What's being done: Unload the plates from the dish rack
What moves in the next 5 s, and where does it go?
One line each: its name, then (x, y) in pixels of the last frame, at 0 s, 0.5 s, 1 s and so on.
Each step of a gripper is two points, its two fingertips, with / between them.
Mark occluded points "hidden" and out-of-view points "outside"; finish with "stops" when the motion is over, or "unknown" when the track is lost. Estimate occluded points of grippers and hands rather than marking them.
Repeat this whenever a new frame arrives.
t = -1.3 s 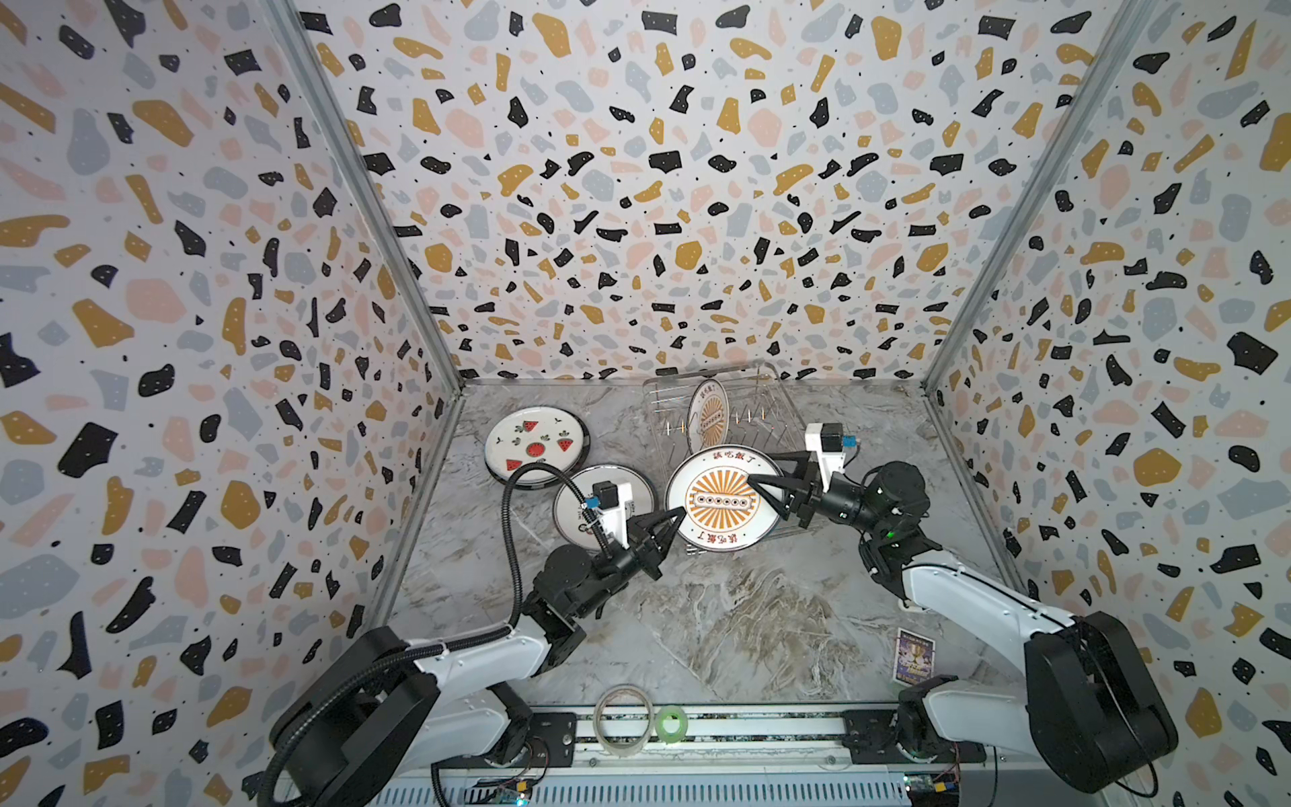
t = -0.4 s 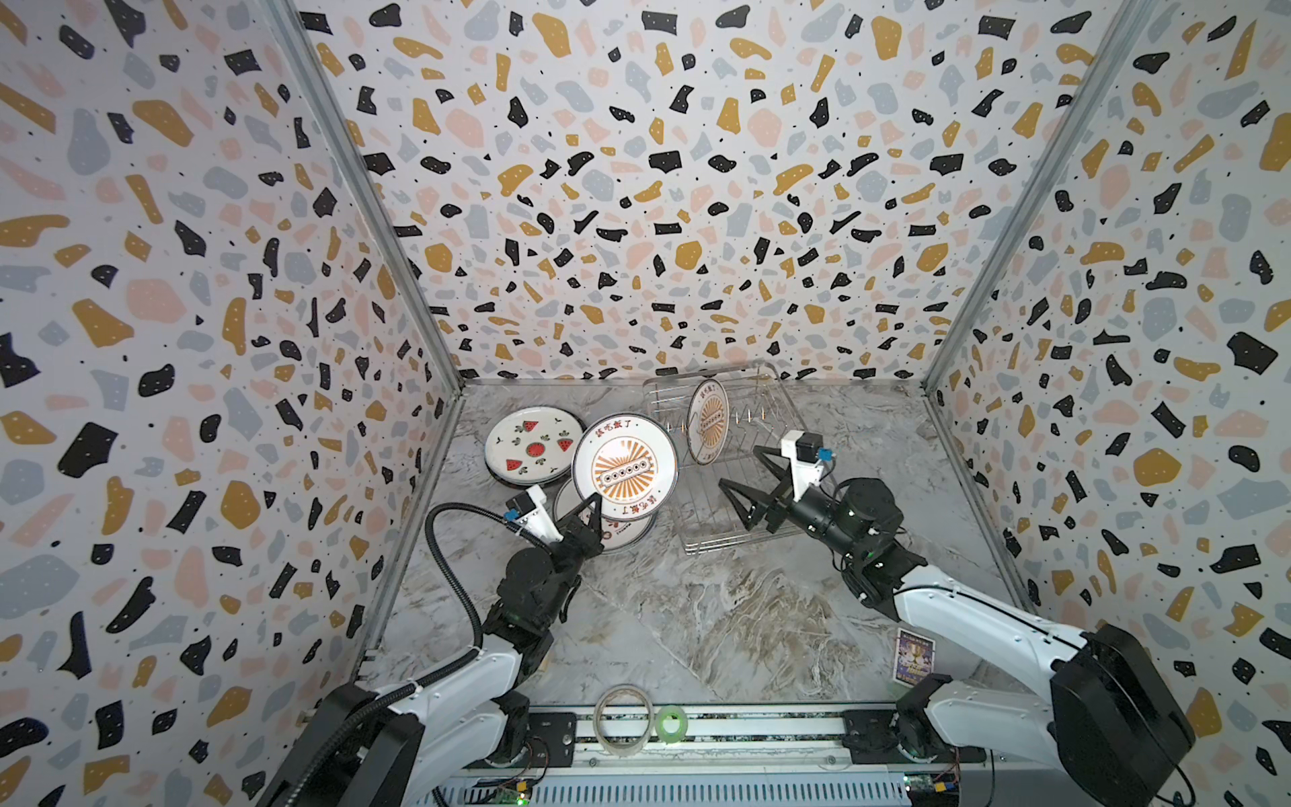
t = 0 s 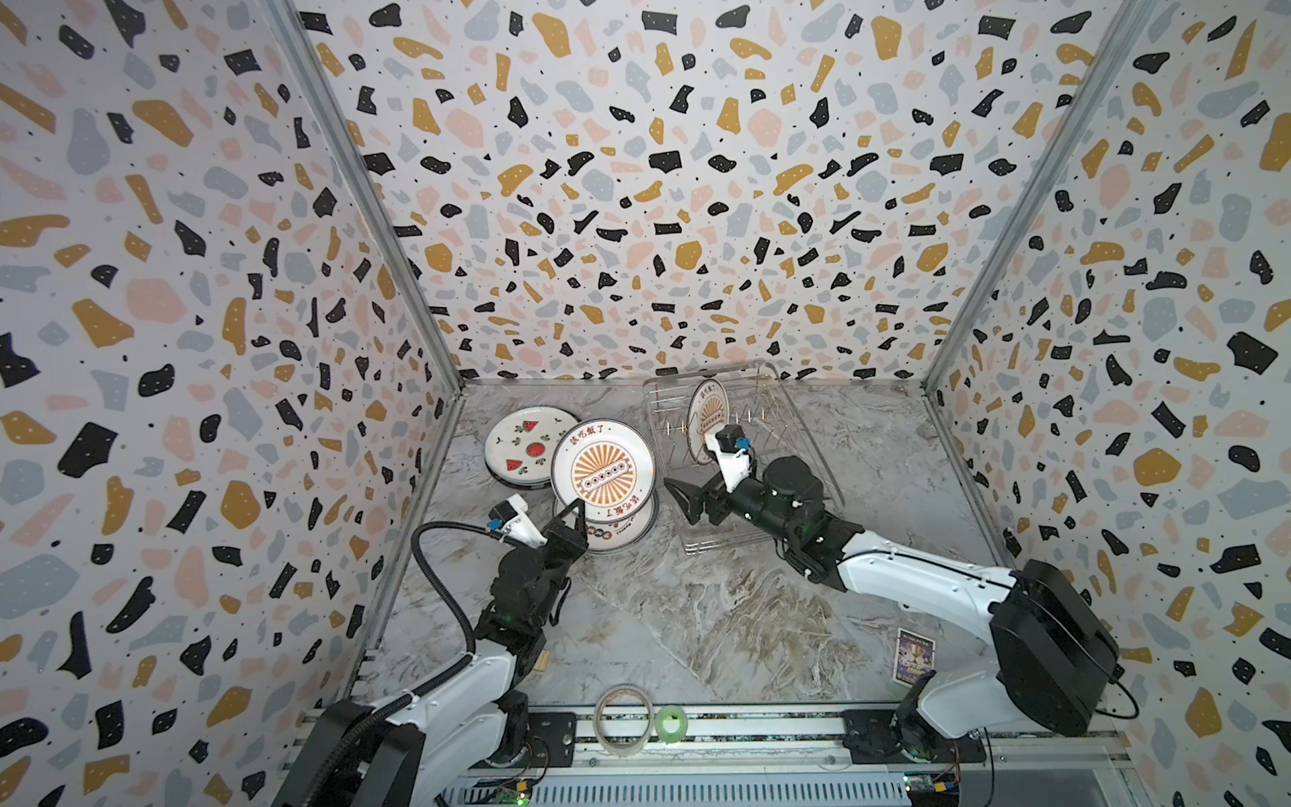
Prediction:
white plate with orange sunburst: (603, 470) (602, 482) (602, 495) (601, 505) stops
robot's left gripper: (580, 504)/(581, 503) (578, 523)/(579, 522) (579, 532)/(580, 531) (580, 530)/(581, 528) (580, 531)/(583, 526) (574, 533)/(581, 519) (565, 533)/(575, 516) (564, 531)/(574, 514) (556, 532)/(571, 507) (549, 518)/(577, 485) (570, 491)/(599, 479)
robot's right gripper: (665, 481)/(702, 449) (619, 502)/(655, 465) (614, 505)/(651, 468) (614, 505)/(651, 469) (611, 506)/(648, 470) (614, 508)/(651, 471) (614, 507)/(651, 471) (616, 506)/(654, 470) (620, 507)/(658, 471) (636, 499)/(677, 463) (691, 447)/(736, 424)

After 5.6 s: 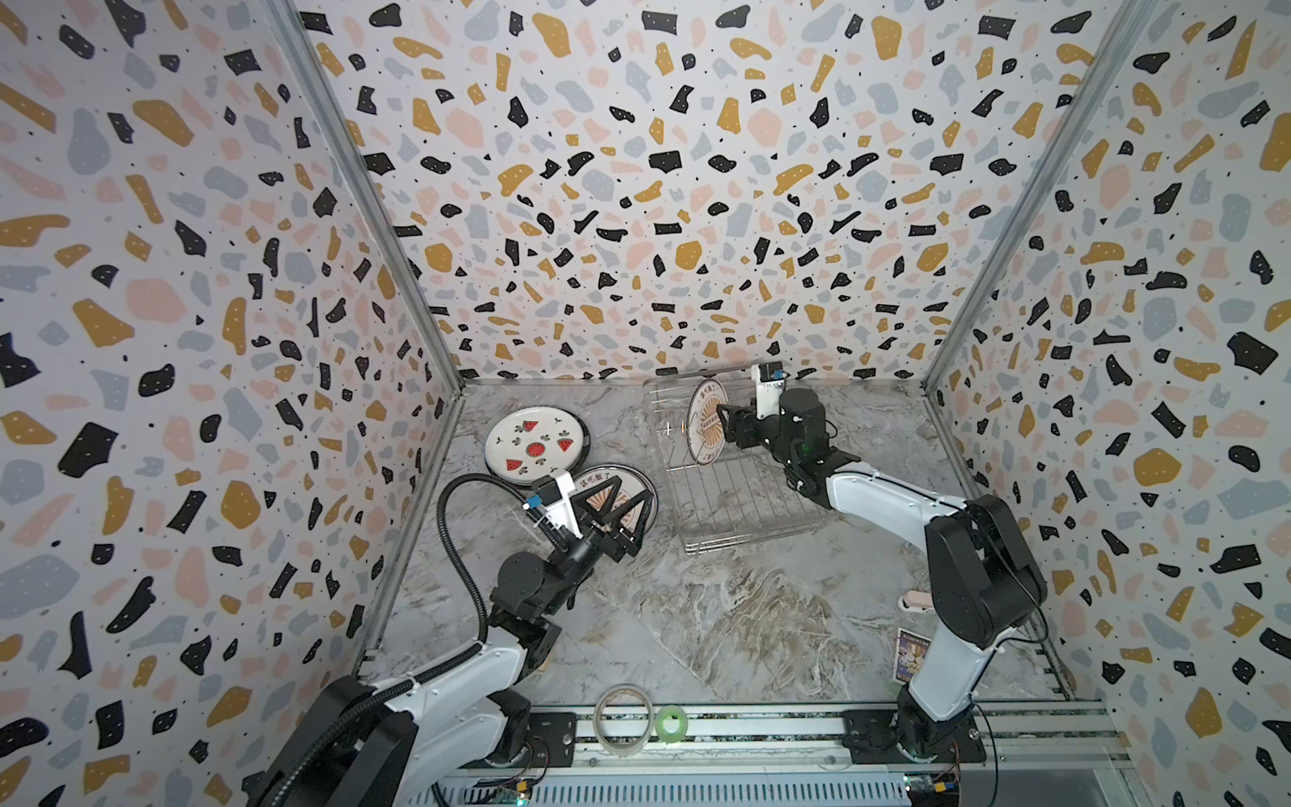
white plate with orange sunburst: (708, 420) (708, 420) (707, 420) (707, 419) (711, 412) (714, 406) (736, 414) (751, 435) (747, 460) (735, 476) (722, 486)
robot's left gripper: (619, 478)/(649, 492) (643, 483)/(676, 495) (646, 481)/(678, 496) (643, 481)/(676, 494) (641, 482)/(675, 494) (635, 485)/(671, 493) (631, 482)/(667, 489) (640, 482)/(673, 497) (658, 489)/(685, 513) (676, 498)/(693, 512) (683, 501)/(688, 505)
robot's right gripper: (717, 408)/(748, 402) (714, 404)/(727, 402) (718, 408)/(726, 407) (721, 406)/(725, 406) (717, 406)/(720, 406) (727, 393)/(732, 392) (750, 403)/(755, 402) (785, 421)/(788, 420) (779, 448)/(781, 446) (761, 461)/(762, 459) (755, 465)/(756, 463)

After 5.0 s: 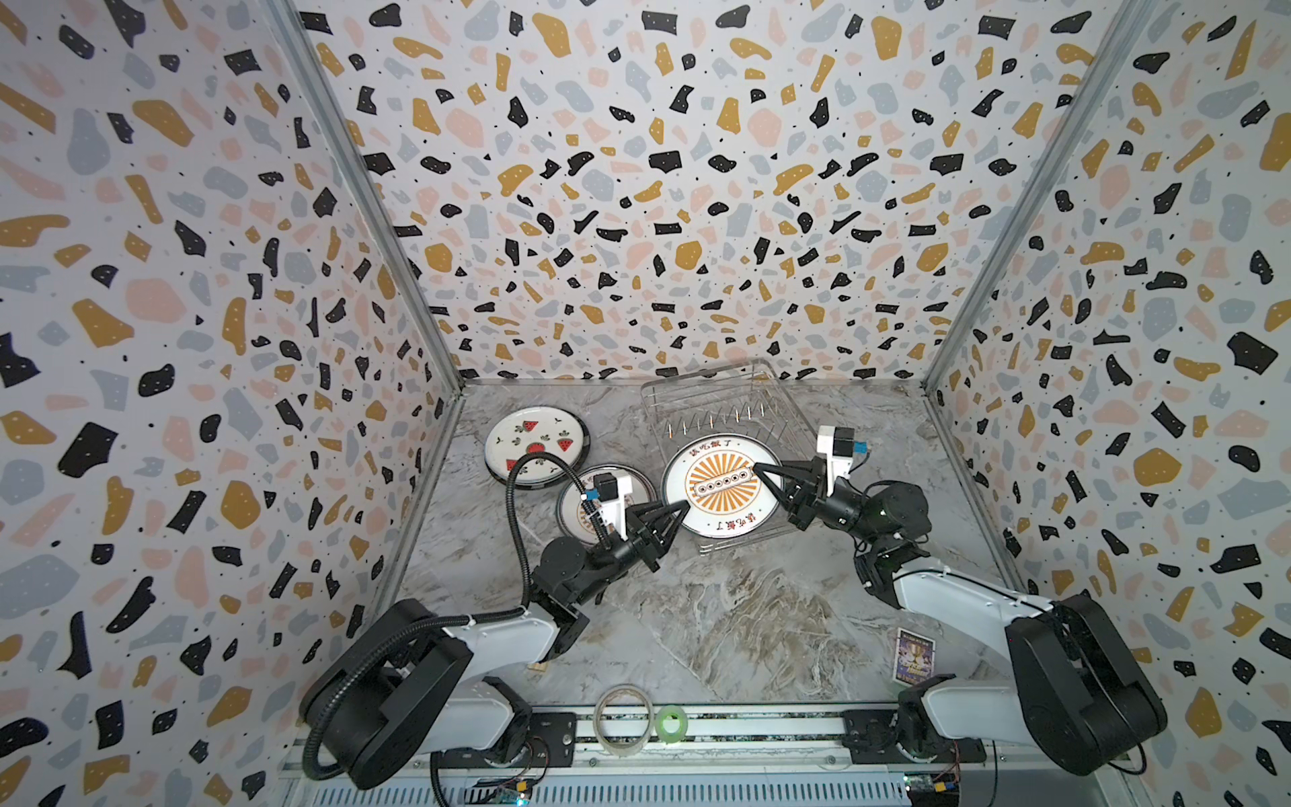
white plate with orange sunburst: (722, 486) (720, 486) (720, 488) (701, 484) (657, 480) (614, 475) (600, 484) (599, 496) (600, 505) stops
robot's left gripper: (683, 501)/(688, 505) (686, 503)/(688, 504) (687, 504)/(688, 505) (674, 502)/(676, 503) (630, 496)/(632, 496) (591, 503)/(592, 503) (581, 519)/(582, 518) (582, 527)/(583, 525) (583, 531)/(584, 529) (585, 531)/(591, 521) (573, 530)/(587, 510)
robot's right gripper: (755, 465)/(756, 463) (755, 467)/(756, 464) (753, 470)/(757, 460) (754, 468)/(772, 448) (754, 466)/(783, 445) (702, 486)/(735, 453) (658, 507)/(690, 467) (645, 507)/(679, 467) (647, 508)/(683, 469) stops

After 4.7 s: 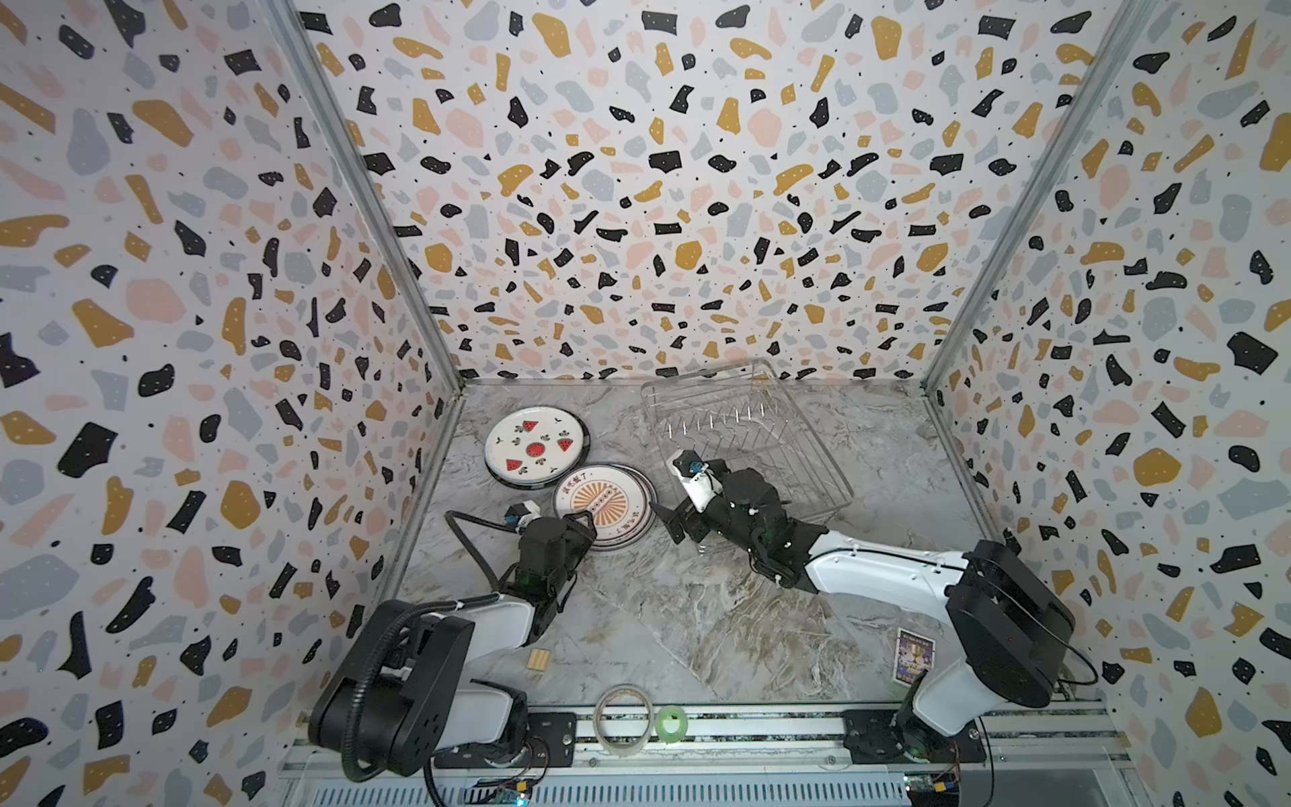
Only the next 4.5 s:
robot's left gripper: (578, 529)/(588, 514) (568, 529)/(586, 508) (573, 535)/(591, 515) (569, 538)/(598, 508) (541, 520)/(574, 489) (460, 496)/(505, 456) (432, 545)/(479, 505) (450, 536)/(497, 506) (467, 528)/(519, 505) (468, 523)/(521, 501)
robot's right gripper: (651, 504)/(689, 467) (653, 502)/(691, 465) (654, 501)/(693, 465) (659, 502)/(699, 466) (716, 468)/(764, 445) (863, 424)/(916, 441) (879, 497)/(933, 512) (869, 501)/(922, 511) (851, 496)/(902, 499) (851, 496)/(902, 499)

